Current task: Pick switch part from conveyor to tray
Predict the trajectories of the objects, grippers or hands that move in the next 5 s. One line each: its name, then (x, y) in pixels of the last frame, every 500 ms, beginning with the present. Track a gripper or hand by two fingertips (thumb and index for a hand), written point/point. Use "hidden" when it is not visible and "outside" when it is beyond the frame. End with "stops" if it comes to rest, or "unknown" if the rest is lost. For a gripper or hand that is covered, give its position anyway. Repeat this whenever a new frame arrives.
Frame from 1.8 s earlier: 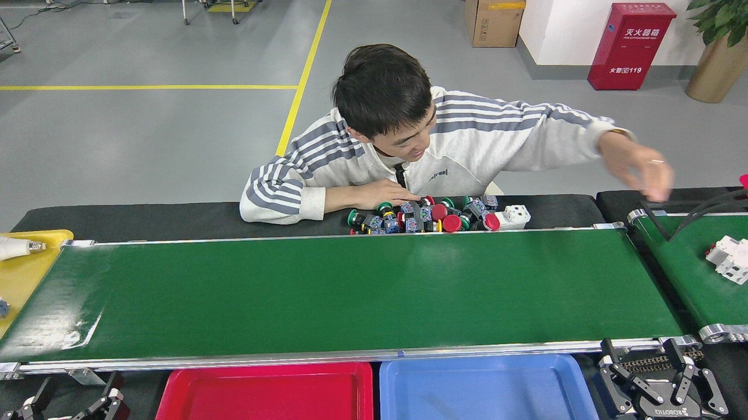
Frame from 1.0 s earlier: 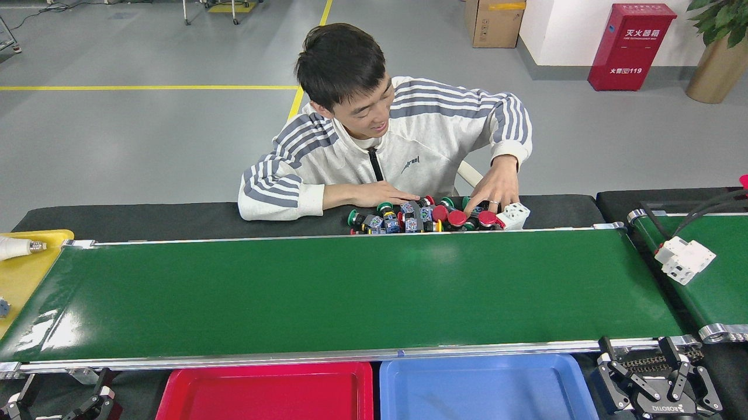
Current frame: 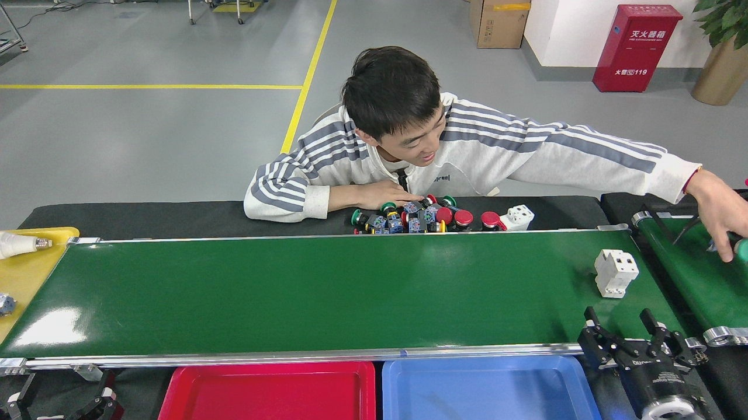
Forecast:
white circuit breaker: (616, 273) (589, 273) (564, 275) (543, 297) (532, 309) hidden hidden hidden hidden hidden hidden
white circuit breaker with red lever: (517, 218) (516, 218) (514, 218) (516, 217) (515, 216) (514, 216) (518, 218) hidden hidden (736, 274) (708, 287)
green push-button switch: (723, 244) (687, 263) (622, 280) (593, 280) (563, 279) (537, 280) (516, 282) (491, 282) (466, 278) (422, 283) (311, 354)
green push-button switch: (740, 252) (724, 281) (670, 288) (627, 292) (591, 293) (565, 294) (541, 296) (514, 292) (490, 288) (451, 291) (317, 373)
red mushroom-button switch: hidden (708, 242) (689, 246) (650, 249) (616, 252) (592, 255) (572, 258) (558, 261) (540, 263) (518, 264) (509, 267)
red mushroom-button switch: (463, 220) (464, 220) (466, 214) (541, 174) (648, 197) (723, 255) (695, 260) (641, 282) (603, 296) (579, 297) (570, 304)
red button switch with yellow collar: (443, 216) (444, 216) (450, 213) (530, 170) (641, 191) (715, 245) (703, 252) (671, 271) (634, 282) (604, 285) (597, 293)
red mushroom-button switch: (490, 220) (490, 220) (483, 218) (557, 175) (662, 204) (745, 277) (739, 289) (712, 301) (671, 309) (618, 317) (598, 330)
red mushroom-button switch: (413, 222) (414, 222) (414, 222) (411, 222) (407, 222) (406, 222) (411, 222) (421, 222) (428, 222) (431, 223) (449, 225)
small red push-button switch: (418, 205) (420, 205) (419, 205) (416, 205) (413, 204) (412, 204) (417, 204) (426, 204) (434, 205) (435, 207) (450, 212)
small green push-button switch: (439, 209) (441, 209) (439, 209) (438, 207) (435, 205) (434, 205) (439, 205) (448, 206) (455, 207) (453, 211) (480, 214)
green push-button switch: (369, 220) (370, 220) (370, 220) (367, 220) (364, 220) (363, 220) (368, 220) (376, 220) (382, 220) (385, 220) (400, 221)
green push-button switch: (392, 218) (393, 218) (392, 218) (390, 218) (386, 218) (385, 218) (390, 218) (399, 218) (406, 218) (408, 218) (425, 219)
yellow push-button switch: (434, 226) (435, 226) (435, 226) (433, 226) (430, 226) (430, 226) (434, 226) (442, 227) (449, 228) (452, 229) (468, 230)
red mushroom-button switch: (372, 231) (373, 231) (373, 231) (370, 231) (366, 231) (365, 231) (370, 231) (379, 231) (386, 231) (388, 231) (404, 232)
orange push-button switch: (2, 304) (4, 303) (3, 304) (2, 306) (1, 309) (1, 309) (2, 305) (8, 297) (16, 290) (20, 288) (43, 274)
hand on the left: (407, 189)/(424, 198) (408, 189)/(425, 198) (406, 189)/(424, 197) (403, 189)/(420, 197) (398, 189)/(414, 197) (397, 189)/(412, 197) (400, 189)/(416, 197) (409, 189)/(426, 198) (417, 190)/(434, 199) (410, 185)/(422, 195) (425, 183)/(432, 196)
hand on the right: (708, 233)/(727, 260) (486, 187)/(509, 207) (446, 207)/(456, 219) (523, 175)/(539, 175) (626, 203)/(655, 195) (631, 228)/(665, 230) (512, 210)/(526, 225) (658, 203)/(667, 209) (632, 192)/(645, 204) (464, 201)/(474, 216) (448, 210)/(448, 221)
robot's left gripper: (46, 379)/(112, 376) (53, 377)/(118, 376) (53, 375)/(118, 374) (58, 378)/(122, 376) (54, 382)/(119, 379) (55, 378)/(120, 376) (57, 377)/(121, 375) (69, 367)/(131, 366) (83, 360)/(144, 361) (82, 362)/(143, 363) (103, 342)/(161, 347)
robot's right gripper: (642, 308)/(590, 307) (626, 294)/(577, 290) (583, 272)/(547, 270) (551, 275)/(550, 275) (522, 364)/(483, 389) (599, 333)/(547, 332) (581, 316)/(531, 315) (533, 294)/(488, 295) (480, 283)/(474, 283) (459, 280)/(457, 280) (352, 337)/(315, 381)

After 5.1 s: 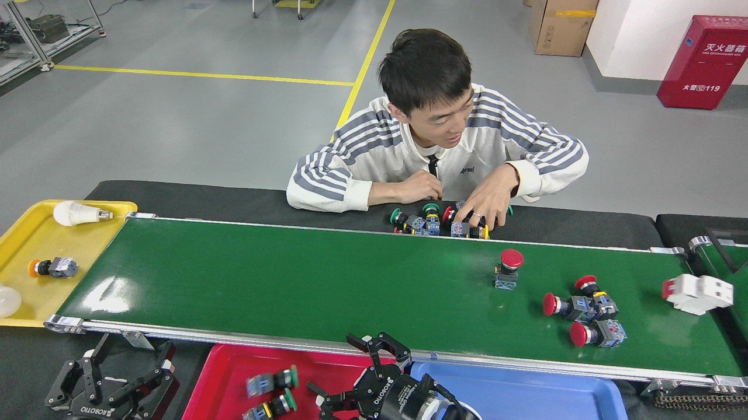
white circuit breaker with red lever: (698, 293) (619, 261) (597, 260) (573, 260) (552, 260) (525, 258) (506, 258) (453, 251) (425, 250) (401, 250) (392, 250)
green push-button switch: (272, 381) (222, 397) (222, 397) (226, 395) (228, 394) (226, 395) (231, 394) (238, 417) (206, 407) (207, 407) (218, 402)
green push-button switch: (269, 407) (258, 412) (258, 412) (261, 411) (263, 410) (261, 411) (265, 410) hidden (244, 417) (245, 416) (254, 413)
red mushroom-button switch: (508, 268) (473, 266) (451, 265) (426, 262) (403, 261) (377, 259) (357, 258) (305, 260) (277, 260) (250, 259) (264, 291)
red mushroom-button switch: (569, 307) (533, 302) (510, 301) (483, 299) (460, 298) (433, 294) (412, 293) (361, 292) (332, 292) (307, 290) (299, 290)
red button switch with yellow collar: (597, 296) (560, 291) (537, 290) (509, 282) (486, 281) (459, 280) (438, 279) (386, 276) (359, 275) (333, 275) (322, 273)
red mushroom-button switch: (597, 334) (560, 328) (536, 326) (509, 319) (502, 311) (414, 327) (324, 394) (295, 408) (293, 407) (294, 407) (303, 405)
red mushroom-button switch: (457, 226) (736, 217) hidden (744, 297) (713, 323) (687, 328) (666, 330) (605, 310) (573, 307) (544, 305) (520, 302)
small red push-button switch: (457, 213) (740, 214) (743, 271) (727, 291) (695, 291) (664, 288) (644, 291) (584, 274) (554, 271) (529, 270) (517, 270)
small green push-button switch: (492, 215) hidden hidden hidden (739, 281) (706, 285) (687, 293) (624, 274) (594, 271) (568, 271) (559, 276)
green push-button switch: (407, 222) (400, 220) (400, 220) (404, 221) (428, 223) (439, 222) (473, 214) (737, 214) (708, 278) (628, 292) (622, 302)
green push-button switch: (432, 219) (424, 218) (425, 218) (428, 218) (451, 220) (453, 220) (484, 217) (744, 219) (728, 275) (670, 285) (651, 300)
yellow push-button switch: (475, 231) (519, 221) (532, 228) (521, 230) (493, 230) (469, 229) (492, 226) (740, 208) (732, 243) (718, 252) (730, 271)
green push-button switch: hidden (467, 234) (468, 235) (471, 236) hidden (437, 229) (438, 228) (409, 225) (398, 219) (403, 222) hidden
red mushroom-button switch: (411, 232) (403, 231) (403, 231) (407, 231) (410, 228) (423, 228) (429, 226) (405, 224) (417, 217) (428, 223) hidden
orange push-button switch: (53, 268) (40, 274) (40, 274) (46, 272) (49, 271) (46, 272) (55, 267) (16, 290) (12, 293) (13, 292) (31, 281)
hand on the left: (434, 184)/(441, 198) (430, 183)/(437, 197) (431, 184)/(438, 198) (422, 201)/(438, 212) (425, 218)/(441, 231) (427, 218)/(444, 229) (430, 220)/(445, 232) (405, 220)/(420, 230) (413, 209)/(426, 216) (399, 192)/(409, 190) (419, 197)/(429, 206)
hand on the right: (459, 210)/(457, 222) (728, 234)/(747, 225) (728, 221)/(731, 217) (488, 212)/(505, 230) (462, 202)/(476, 232) (437, 200)/(451, 229) (469, 206)/(474, 224) (724, 225)/(740, 215) (619, 185)/(650, 203) (424, 205)/(421, 222) (671, 221)/(674, 215)
robot's left gripper: (115, 339)/(172, 347) (117, 348)/(174, 356) (117, 349)/(174, 357) (117, 343)/(173, 349) (116, 336)/(171, 343) (116, 337)/(171, 343) (209, 286)/(256, 304) (261, 279)/(303, 293) (251, 267)/(292, 276) (254, 262)/(258, 262) (278, 267)/(279, 268)
robot's right gripper: (351, 338)/(315, 382) (571, 350)/(518, 346) (569, 341)/(517, 332) (533, 321)/(483, 321) (509, 301)/(495, 301) (429, 306)/(419, 309) (358, 348)/(314, 385) (568, 337)/(513, 330) (584, 327)/(531, 312) (552, 312)/(537, 308) (540, 308)/(539, 307)

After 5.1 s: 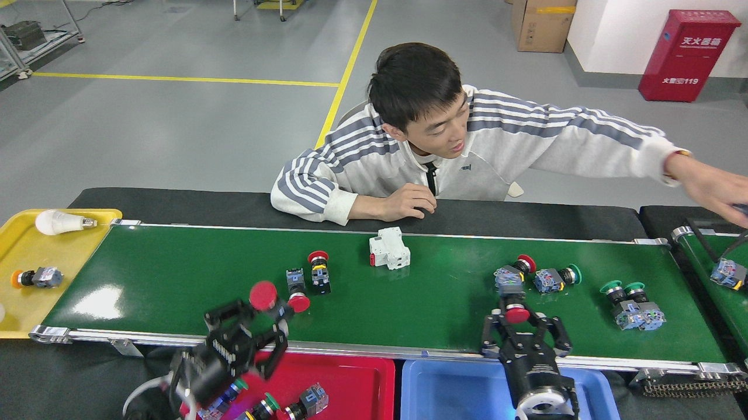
white circuit breaker with red lever: (389, 250) (373, 248) (349, 248) (310, 248) (288, 247) (270, 244) (258, 242) (241, 239) (217, 237) (189, 238) (169, 237)
red mushroom-button switch: (268, 300) (304, 391) (278, 381) (268, 386) (270, 383) (273, 381) (280, 378) stops
red mushroom-button switch: (297, 289) (279, 287) (252, 287) (212, 290) (189, 289) (176, 285) (191, 283) (222, 307) (247, 387) (245, 404) (244, 404)
red button switch with yellow collar: (319, 272) (303, 269) (276, 269) (238, 270) (217, 262) (199, 257) (188, 252) (172, 248) (150, 246) (120, 247) (100, 247)
red mushroom-button switch: (305, 405) (306, 405) (302, 404) (294, 408) (295, 406) (298, 404) (303, 401) (306, 401) (304, 404) (296, 418) (296, 418)
red mushroom-button switch: (513, 301) (363, 356) (351, 388) (339, 388) (340, 387) (344, 384) (350, 384) stops
small red push-button switch: (514, 271) (500, 277) (472, 276) (432, 273) (408, 272) (388, 270) (373, 269) (354, 267) (328, 267) (299, 266) (276, 265)
small green push-button switch: (556, 278) (541, 281) (513, 279) (472, 274) (448, 273) (427, 272) (413, 272) (393, 270) (368, 269) (339, 268) (316, 267)
green push-button switch: (621, 304) (604, 309) (575, 307) (532, 298) (506, 297) (489, 291) (481, 284) (446, 288) (319, 362) (312, 390) (311, 390)
green push-button switch: (645, 304) (628, 310) (599, 308) (555, 299) (529, 297) (512, 290) (503, 284) (466, 286) (339, 344) hidden hidden
yellow push-button switch: (733, 276) (714, 303) (668, 323) (623, 312) (596, 312) (573, 312) (557, 313) (537, 312) (509, 311) (476, 308) (450, 305)
green push-button switch: hidden hidden (725, 299) (634, 286) (609, 285) (588, 286) (573, 289) (555, 291) (529, 290) (497, 288) (473, 286)
red mushroom-button switch: hidden hidden hidden (729, 262) (709, 268) (687, 291) (669, 304) (649, 308) (623, 307) (590, 303) (565, 301)
orange push-button switch: (36, 278) (49, 271) (45, 273) (24, 284) (27, 283) (33, 280) (47, 272) (53, 268) (52, 268) (46, 272) (44, 272)
hand on the left: (425, 198)/(435, 210) (435, 208)/(442, 220) (433, 207)/(440, 220) (420, 205)/(427, 218) (422, 206)/(429, 219) (426, 207)/(433, 220) (435, 208)/(442, 222) stops
hand on the right: (742, 225)/(747, 212) (703, 222)/(708, 216) (521, 193)/(532, 194) (473, 199)/(482, 203) (474, 199)/(482, 203) (476, 200)/(484, 204) (485, 202)/(493, 206) (491, 203)/(499, 207) (491, 203)/(499, 206) stops
robot's left gripper: (282, 296)/(287, 300) (285, 353)/(319, 394) (178, 331)/(229, 341) (172, 296)/(220, 301) (168, 275)/(213, 275) (173, 273)/(207, 272) (205, 273)/(212, 273) (252, 306)/(262, 312) (242, 352)/(277, 378) (157, 351)/(202, 358) (143, 334)/(190, 340)
robot's right gripper: (519, 302)/(517, 302) (370, 347)/(333, 392) (459, 325)/(413, 345) (577, 348)/(522, 336) (540, 320)/(490, 314) (533, 300)/(484, 295) (514, 286)/(484, 284) (465, 276)/(461, 276) (343, 350)/(303, 394) (428, 338)/(379, 359) (515, 339)/(462, 332)

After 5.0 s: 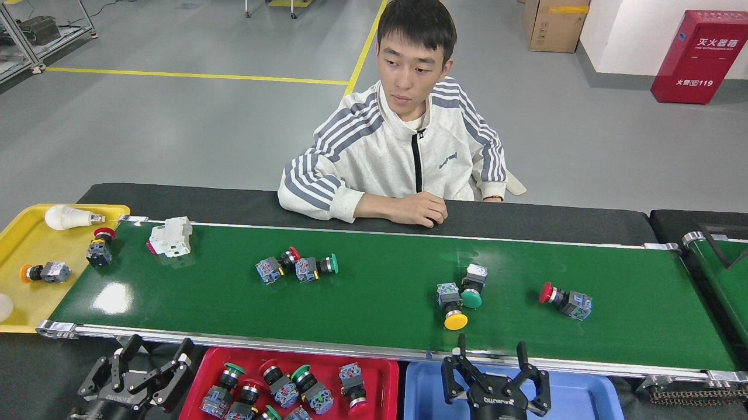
white circuit breaker with red lever: (169, 237) (155, 232) (133, 232) (95, 240) (51, 255) (58, 252) (38, 262) (17, 276) (2, 287) hidden hidden
green push-button switch: (223, 390) (228, 386) (226, 386) (217, 390) (208, 395) (212, 393) (196, 402) (184, 409) (164, 416) (149, 419) (150, 419)
red mushroom-button switch: (279, 383) (283, 380) (282, 379) (274, 382) (266, 386) (269, 384) (259, 390) (251, 400) (233, 409) (219, 413) (221, 412)
red mushroom-button switch: (244, 404) (249, 400) (247, 400) (240, 403) (232, 407) (236, 405) (225, 412) (215, 416) (208, 418) hidden hidden
red button switch with yellow collar: (101, 246) (74, 261) (71, 261) (57, 270) (39, 281) (48, 276) (26, 288) (19, 293) hidden hidden hidden
red mushroom-button switch: (353, 387) (359, 387) (357, 386) (349, 387) (341, 390) (345, 389) (349, 391) (339, 394) (324, 397) (310, 399) (311, 398)
small red push-button switch: (277, 265) (259, 261) (235, 258) (206, 257) (190, 261) (230, 300) (237, 376) (230, 388) (211, 399) (196, 407) (196, 406)
small green push-button switch: (317, 267) (298, 264) (273, 263) (241, 263) (225, 261) (274, 275) (246, 283) (207, 291) (155, 306) (105, 319) (96, 321)
green push-button switch: (311, 390) (315, 386) (313, 385) (306, 387) (299, 390) (302, 387) (291, 392) (280, 397) (263, 404) (249, 408) (250, 408)
yellow push-button switch: (451, 306) (425, 293) (402, 289) (376, 284) (343, 296) (334, 381) (307, 418) (304, 419) hidden hidden hidden
green push-button switch: (473, 286) (451, 284) (424, 281) (394, 277) (363, 287) (356, 377) (323, 392) (313, 395) (296, 400) (282, 402) (283, 402)
red mushroom-button switch: (566, 301) (542, 300) (513, 296) (476, 291) (442, 288) (421, 289) (385, 289) (346, 292) (299, 298) (254, 306) (228, 309)
orange push-button switch: (44, 272) (42, 270) (40, 271) (25, 281) (10, 292) (17, 286) (2, 299) (0, 303) hidden hidden hidden
hand on the left: (436, 208)/(443, 222) (442, 208)/(449, 223) (439, 208)/(447, 222) (428, 207)/(435, 220) (418, 207)/(423, 219) (424, 207)/(430, 219) (412, 207)/(418, 219) (397, 207)/(403, 219) (373, 207)/(379, 220) (353, 208)/(359, 220) (354, 208)/(360, 220)
hand on the right: (485, 202)/(493, 205) (490, 203)/(498, 206) (486, 202)/(494, 205) (475, 200)/(483, 204) (463, 198)/(471, 202) (470, 199)/(478, 203) (458, 197)/(466, 201) (442, 195)/(451, 198) (417, 193)/(425, 197) (396, 192)/(404, 196) (396, 192)/(404, 196)
robot's left gripper: (143, 337)/(190, 342) (205, 267)/(242, 283) (195, 258)/(233, 268) (189, 261)/(222, 265) (188, 267)/(197, 267) (231, 299)/(241, 305) (196, 350)/(233, 373) (95, 391)/(147, 388) (31, 384)/(92, 380) (59, 344)/(112, 341) (81, 324)/(90, 323)
robot's right gripper: (518, 341)/(464, 334) (466, 307)/(417, 308) (436, 275)/(394, 282) (394, 277)/(390, 279) (348, 289)/(343, 292) (327, 349)/(283, 395) (549, 322)/(497, 318) (608, 352)/(552, 347) (572, 313)/(523, 323) (565, 307)/(517, 318) (560, 308)/(512, 320)

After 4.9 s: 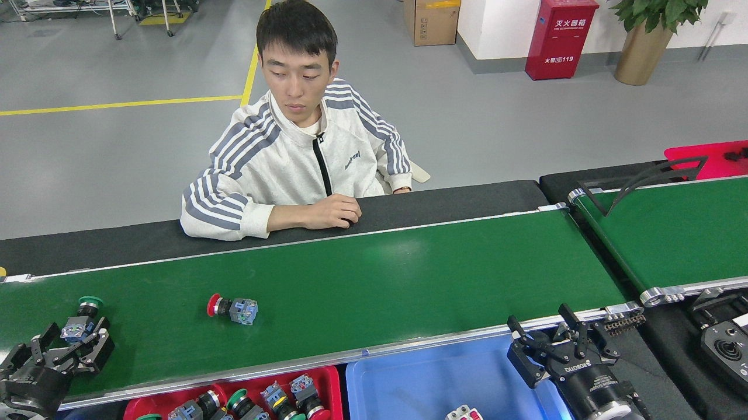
white circuit breaker with red lever: hidden hidden hidden hidden hidden (214, 224) (204, 230) (198, 232) (283, 226) (375, 217) (393, 215)
green push-button switch: (148, 419) (155, 418) (162, 416) (165, 415) (158, 417) (154, 418) hidden hidden (154, 418) stops
red mushroom-button switch: (219, 413) (226, 409) (231, 406) (233, 406) (230, 407) (227, 408) (220, 412) (215, 414) (223, 410) (232, 407) (230, 408)
red button switch with yellow collar: hidden hidden hidden hidden hidden hidden hidden (6, 236) (174, 227) (323, 209) (343, 203)
red mushroom-button switch: (309, 399) (316, 397) (322, 396) (324, 396) (319, 397) (315, 398) (308, 399) (304, 400) (311, 399) (319, 397) (317, 397)
small red push-button switch: (194, 407) (201, 404) (207, 405) (232, 412) (233, 414) (230, 414) (222, 416) (217, 418) (225, 415) (233, 413) (232, 414)
small green push-button switch: (82, 320) (135, 325) (180, 400) hidden hidden hidden hidden hidden hidden hidden hidden
green push-button switch: (248, 408) (255, 406) (262, 404) (265, 404) (260, 405) (256, 406) (249, 408) (244, 409) (252, 407) (261, 404) (260, 405)
green push-button switch: (280, 402) (289, 401) (295, 399) (298, 399) (292, 400) (288, 401) (280, 403) (276, 405) (284, 403) (292, 401) (290, 401)
red mushroom-button switch: (233, 309) (215, 309) (196, 308) (172, 310) (136, 317) (100, 325) (58, 334) (36, 338) (99, 347) (167, 387) (177, 407)
orange push-button switch: hidden hidden hidden hidden hidden hidden hidden (27, 218) (192, 225) (344, 225) (369, 223)
hand on the left: (352, 208)/(358, 220) (360, 208)/(366, 220) (317, 166)/(326, 164) (53, 254)/(45, 262) (130, 237)/(124, 252) (209, 215)/(207, 233) outside (30, 223)/(21, 238) (195, 220)/(198, 233) (333, 210)/(343, 224) (346, 208)/(355, 223)
hand on the right: (394, 192)/(402, 196) (401, 192)/(409, 196) (383, 195)/(393, 198) (366, 197)/(374, 199) (299, 187)/(291, 189) (237, 191)/(219, 197) (206, 208)/(190, 220) (201, 210)/(185, 225) (271, 214)/(279, 223) (345, 203)/(371, 204) outside
robot's left gripper: (69, 325)/(102, 322) (135, 322)/(137, 323) (201, 404)/outside (97, 402)/(150, 408) (48, 407)/(109, 399) (49, 351)/(107, 347) (43, 348)/(98, 340) (43, 344)/(56, 341) (79, 340)/(90, 337) (172, 413)/outside outside
robot's right gripper: (564, 308)/(516, 319) (557, 305)/(509, 317) (554, 316)/(506, 326) (574, 331)/(525, 338) (588, 335)/(538, 343) (587, 334)/(538, 342) (587, 332)/(537, 340) (580, 332)/(532, 343) (581, 332)/(533, 343) (608, 324)/(557, 332) (611, 325)/(559, 334)

